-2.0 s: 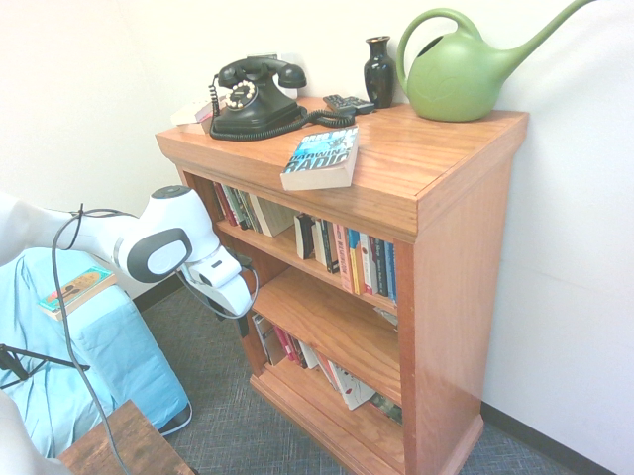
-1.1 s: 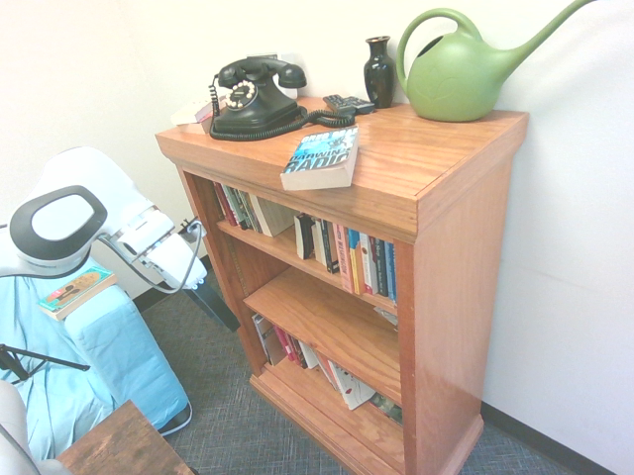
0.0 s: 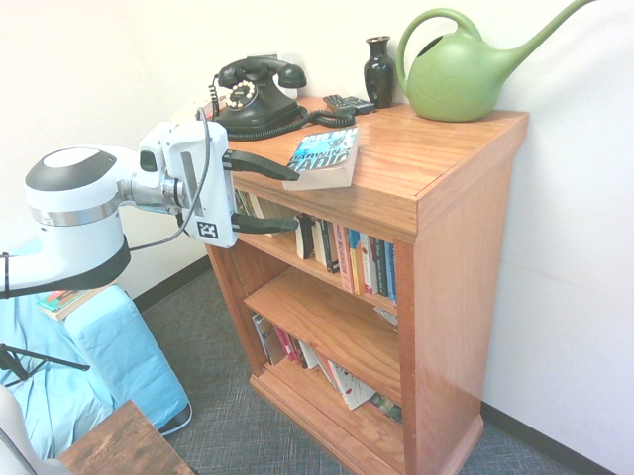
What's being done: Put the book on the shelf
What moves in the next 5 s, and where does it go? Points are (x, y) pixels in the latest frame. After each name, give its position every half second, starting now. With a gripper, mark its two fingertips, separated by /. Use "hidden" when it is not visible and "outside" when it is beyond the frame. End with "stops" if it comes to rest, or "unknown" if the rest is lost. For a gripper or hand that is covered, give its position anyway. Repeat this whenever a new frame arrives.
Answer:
blue Darwin's Radio paperback book: (321, 159) (321, 159) (321, 159) (322, 159) (303, 163) (273, 169) (242, 176) (179, 227) (192, 252) (225, 249) (234, 242)
gripper: (294, 174)/(294, 217) (318, 148)/(316, 192) (334, 143)/(331, 188) (338, 146)/(334, 191) (339, 160)/(336, 188) (336, 168)/(335, 179) (261, 200)/(260, 207) (144, 290)/(141, 290) (191, 286)/(187, 285) (231, 289)/(226, 288) (240, 275)/(235, 275)

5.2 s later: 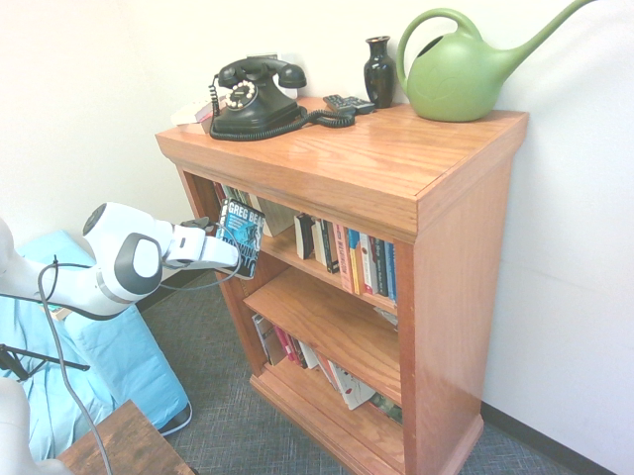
blue Darwin's Radio paperback book: (238, 238) (245, 235) (252, 231) (258, 229) (262, 229) (265, 229) stops
gripper: (244, 271)/(239, 271) (250, 261)/(245, 261) (258, 258)/(253, 258) (262, 247)/(256, 246) (258, 251)/(252, 249) (264, 249)/(258, 247) (260, 247)/(255, 246) (256, 254)/(251, 252) (251, 252)/(246, 250) (255, 255)/(250, 252) (255, 254)/(250, 252)

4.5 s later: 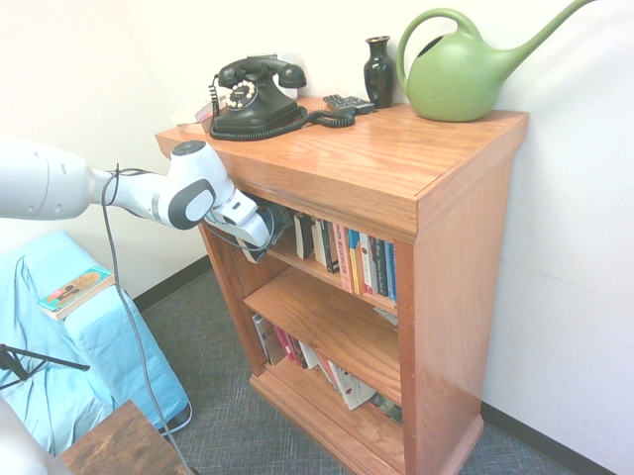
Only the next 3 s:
gripper: (255, 255)/(250, 252) (255, 254)/(250, 252) (260, 247)/(255, 246) (264, 247)/(259, 245) stops

